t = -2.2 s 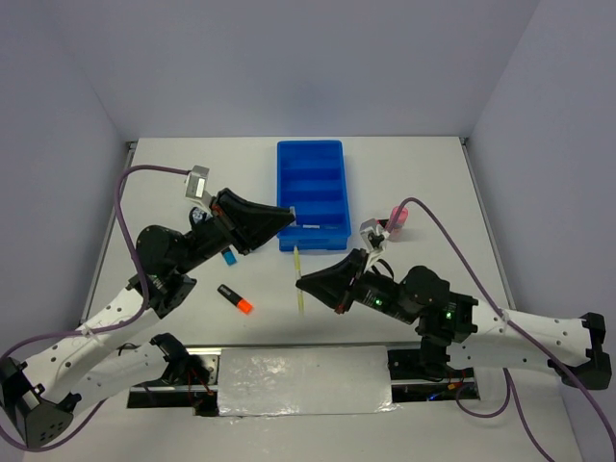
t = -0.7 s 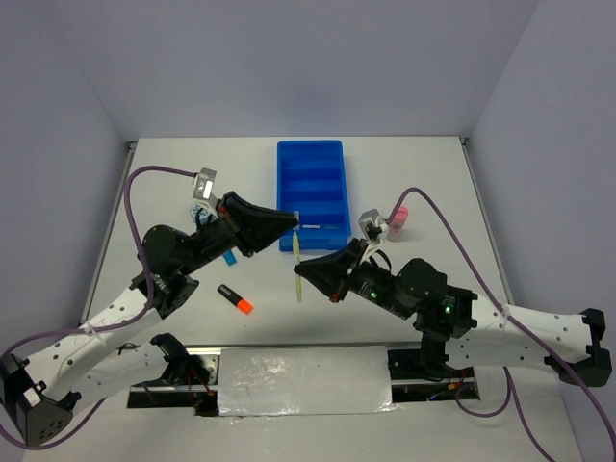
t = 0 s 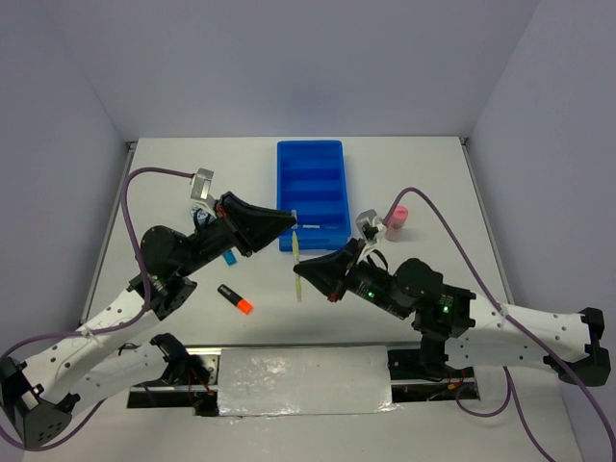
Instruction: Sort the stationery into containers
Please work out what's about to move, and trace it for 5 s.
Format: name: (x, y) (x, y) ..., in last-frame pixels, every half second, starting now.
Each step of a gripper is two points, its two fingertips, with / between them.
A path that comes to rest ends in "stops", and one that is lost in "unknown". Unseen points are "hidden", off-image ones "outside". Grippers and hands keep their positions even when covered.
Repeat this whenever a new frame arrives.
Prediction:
yellow pen: (296, 266) (297, 263) (296, 253) (293, 240) (293, 234) (293, 240) (291, 245) (293, 247) (294, 248) (292, 245) (288, 233)
clear pen cap: (294, 219) (294, 219) (293, 218) (290, 211) (288, 206) (288, 211) (287, 217) (288, 220) (289, 222) (287, 219) (280, 207)
robot's left gripper: (293, 215)/(294, 217) (293, 215)/(294, 217) (294, 217)/(294, 219) (290, 205)/(293, 209) (293, 208)/(296, 213) (298, 219)/(300, 221) (300, 233)/(300, 237) (279, 192)/(293, 208) (284, 196)/(294, 208) (290, 202)/(292, 205) (285, 196)/(286, 197)
robot's right gripper: (295, 263)/(295, 263) (295, 260)/(295, 260) (296, 250)/(296, 250) (291, 236)/(291, 236) (291, 235)/(291, 235) (291, 232)/(291, 232) (280, 244)/(281, 243) (281, 251)/(283, 249) (283, 250)/(285, 247) (282, 246)/(284, 243) (279, 234)/(281, 231)

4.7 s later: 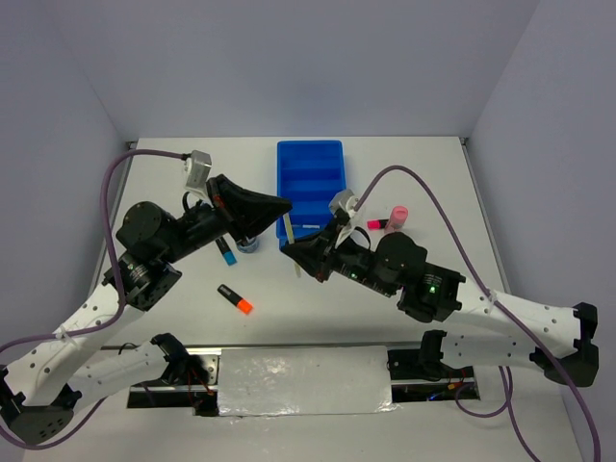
yellow pen: (292, 243) (284, 226) (276, 213) (284, 215) (303, 218) (308, 222) (309, 229) (310, 228) hidden hidden hidden
clear pen cap: (286, 217) (274, 200) (264, 187) (271, 194) (284, 208) (289, 216) (291, 227) (291, 228) hidden hidden hidden
robot's left gripper: (290, 202)/(291, 203) (284, 196)/(285, 197) (281, 199)/(282, 200) (256, 197)/(279, 208) (195, 219)/(232, 222) (194, 235)/(231, 242) (196, 235)/(232, 243) (177, 234)/(216, 232) (133, 242)/(169, 224) (144, 241)/(181, 226) (145, 240)/(181, 226)
robot's right gripper: (281, 244)/(283, 241) (279, 232)/(281, 229) (267, 203)/(270, 199) (278, 212)/(281, 209) (302, 229)/(303, 226) (311, 222)/(311, 219) (312, 227)/(313, 220) (298, 217)/(309, 187) (238, 201)/(268, 187) (234, 219)/(264, 208) (231, 233)/(259, 221)

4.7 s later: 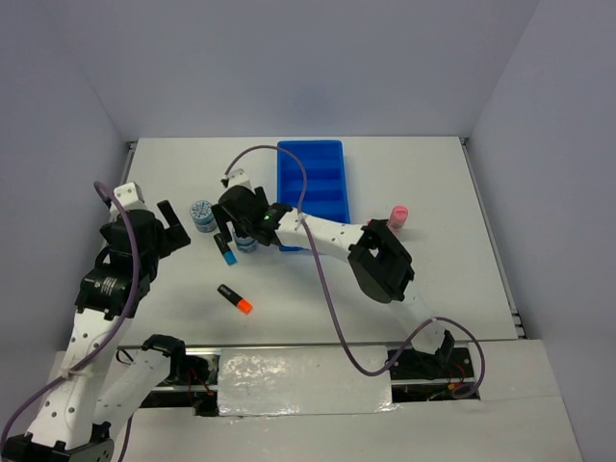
round jar with blue-white lid: (245, 237) (245, 237) (245, 237) (245, 238) (267, 220) (289, 201) (300, 194) (301, 200) (302, 202) hidden hidden
robot's left gripper: (143, 240)/(179, 225) (146, 239)/(182, 225) (147, 239)/(184, 225) (147, 239)/(184, 225) (148, 239)/(184, 225) (148, 238)/(185, 225) (149, 238)/(186, 225) (150, 238)/(186, 226) (151, 238)/(187, 226) (136, 243)/(172, 226) (115, 249)/(149, 226)
robot's right gripper: (228, 229)/(257, 216) (232, 233)/(257, 222) (230, 237)/(256, 225) (232, 237)/(253, 227) (258, 181)/(282, 174) (290, 186)/(312, 181) (289, 187)/(311, 183) (292, 200)/(314, 195) (288, 200)/(315, 194) (262, 198)/(293, 189) (195, 210)/(223, 193)

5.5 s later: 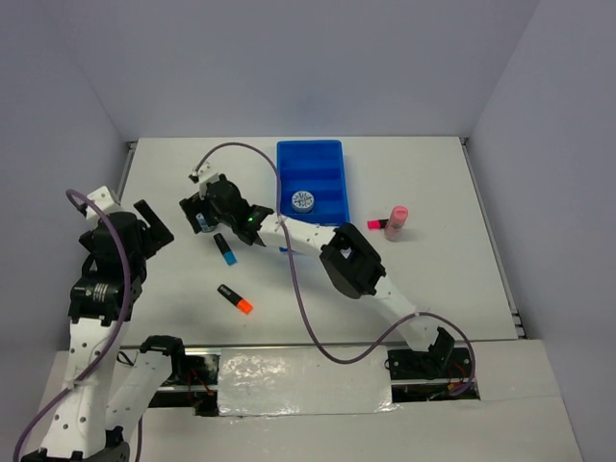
round jar with blue-white lid: (203, 216) (203, 216) (203, 216) (203, 216) (204, 215) (259, 180) (309, 173) (325, 186) (324, 192) (322, 197) (325, 198)
robot's left gripper: (125, 245)/(160, 224) (158, 235)/(187, 214) (180, 214)/(208, 198) (188, 220)/(215, 205) (193, 218)/(215, 207) (225, 178)/(249, 170) (303, 167)/(326, 166) (312, 175)/(335, 174) (309, 186)/(331, 185) (307, 191)/(329, 192) (304, 189)/(333, 190)
robot's right gripper: (190, 216)/(214, 199) (235, 175)/(267, 160) (281, 215)/(310, 194) (279, 229)/(306, 209) (278, 231)/(304, 211) (312, 222)/(343, 209) (353, 210)/(386, 204) (353, 214)/(386, 208) (352, 215)/(385, 209) (348, 217)/(381, 210) (346, 218)/(379, 210)

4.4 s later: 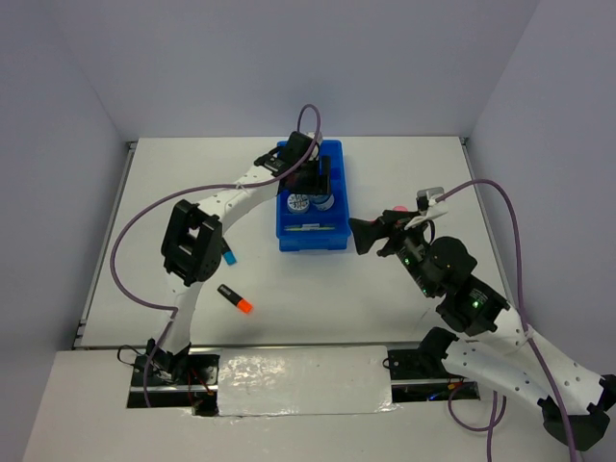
robot's left gripper: (307, 191)/(330, 191) (304, 190)/(333, 190) (280, 172)/(312, 170) (202, 230)/(231, 215) (217, 253)/(240, 240) (225, 254)/(235, 248) (228, 248)/(239, 244) (260, 177)/(272, 180) (297, 159)/(300, 170) (303, 167)/(305, 178) (301, 162)/(305, 190)
robot's right gripper: (349, 217)/(382, 210) (346, 218)/(379, 210) (338, 222)/(370, 214) (322, 231)/(352, 221) (315, 234)/(344, 224) (315, 235)/(344, 225) (315, 235)/(344, 225) (320, 233)/(350, 222) (331, 230)/(361, 218) (331, 234)/(360, 222) (329, 237)/(358, 223)

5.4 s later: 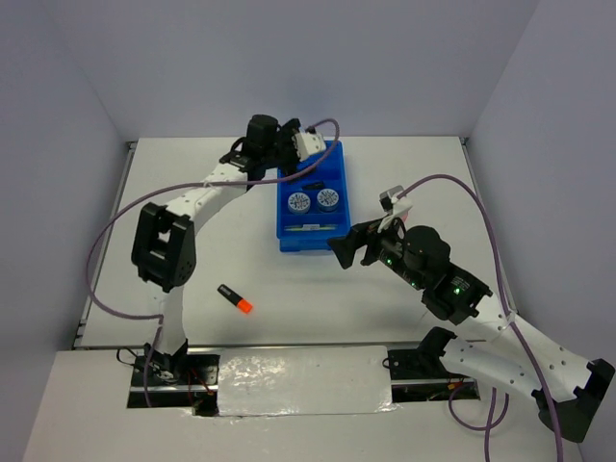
orange-capped black highlighter: (235, 298) (235, 298) (235, 298) (235, 299) (233, 298) (247, 255) hidden hidden hidden (318, 188) hidden
robot's left gripper: (297, 139)/(309, 169) (206, 185)/(236, 166) (221, 283)/(247, 260) (228, 307)/(251, 285) (233, 307)/(241, 301) (249, 247)/(259, 243) (301, 176)/(308, 185) (304, 164)/(307, 174) (306, 164)/(309, 177) (300, 152)/(310, 176) (228, 138)/(266, 139)
robot's right gripper: (328, 237)/(357, 224) (331, 230)/(362, 222) (330, 231)/(361, 227) (327, 232)/(358, 228) (324, 234)/(355, 230) (327, 232)/(359, 227) (336, 232)/(367, 226) (339, 234)/(371, 226) (337, 235)/(369, 227) (339, 233)/(372, 225) (365, 216)/(397, 221)

